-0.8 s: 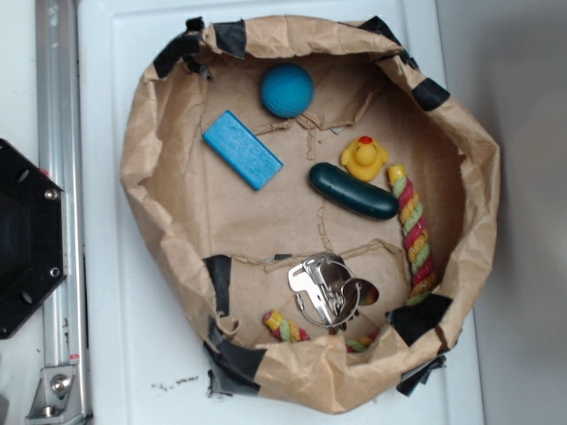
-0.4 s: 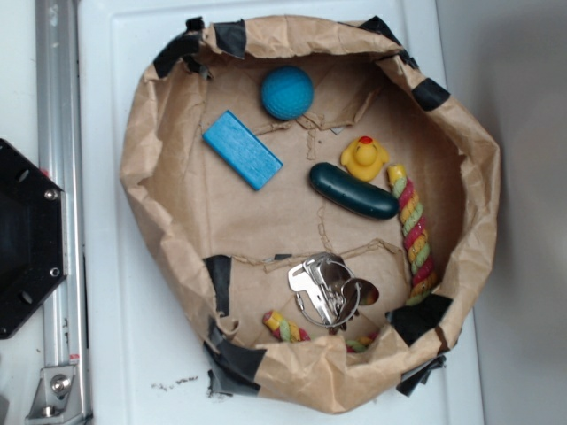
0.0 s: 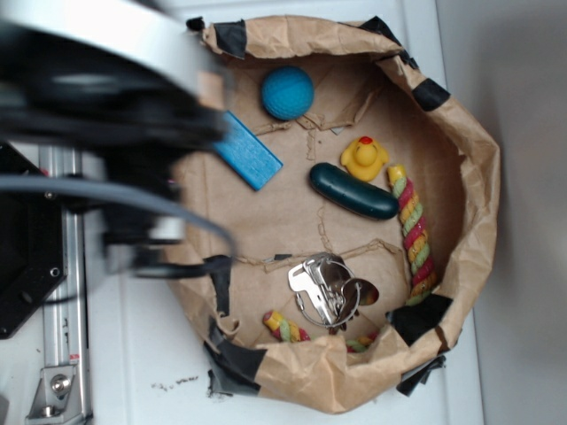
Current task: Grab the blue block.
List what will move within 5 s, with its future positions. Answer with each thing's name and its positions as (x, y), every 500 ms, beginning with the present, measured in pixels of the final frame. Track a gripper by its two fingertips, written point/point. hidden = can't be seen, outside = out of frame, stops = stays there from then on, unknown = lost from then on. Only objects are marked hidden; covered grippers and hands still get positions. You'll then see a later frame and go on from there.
blue wooden block: (243, 150) hidden hidden (252, 153) (260, 150) (266, 134) (293, 135) (319, 164) (322, 186) (308, 188) (306, 191)
blue dimpled ball: (287, 93) hidden hidden (288, 77) (294, 77) hidden hidden hidden hidden hidden hidden
black robot gripper: (161, 182)/(175, 93) (211, 183)/(230, 99) (242, 181)/(262, 108) (246, 173)/(262, 121) (255, 167)/(265, 128) (263, 151)/(270, 115) (289, 154)/(297, 113) (313, 187)/(324, 138) (317, 210)/(328, 159) (303, 212)/(313, 162) (301, 215)/(311, 164)

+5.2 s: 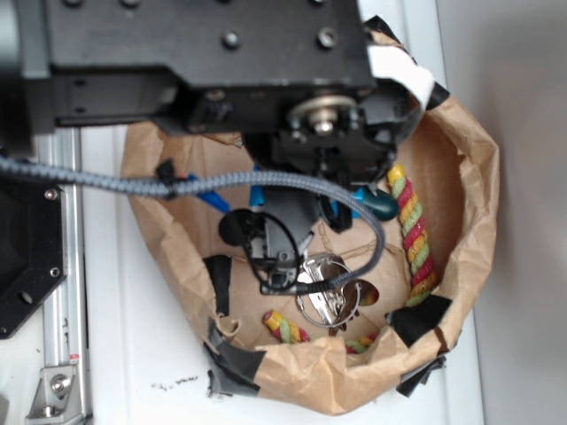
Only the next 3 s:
blue wooden block: (307, 192) (312, 188) (315, 185) (315, 183) (315, 182) stops
black robot gripper: (302, 216)/(311, 166) (309, 212)/(316, 162) (311, 209)/(318, 158) (312, 207)/(319, 157) (313, 206)/(318, 156) stops

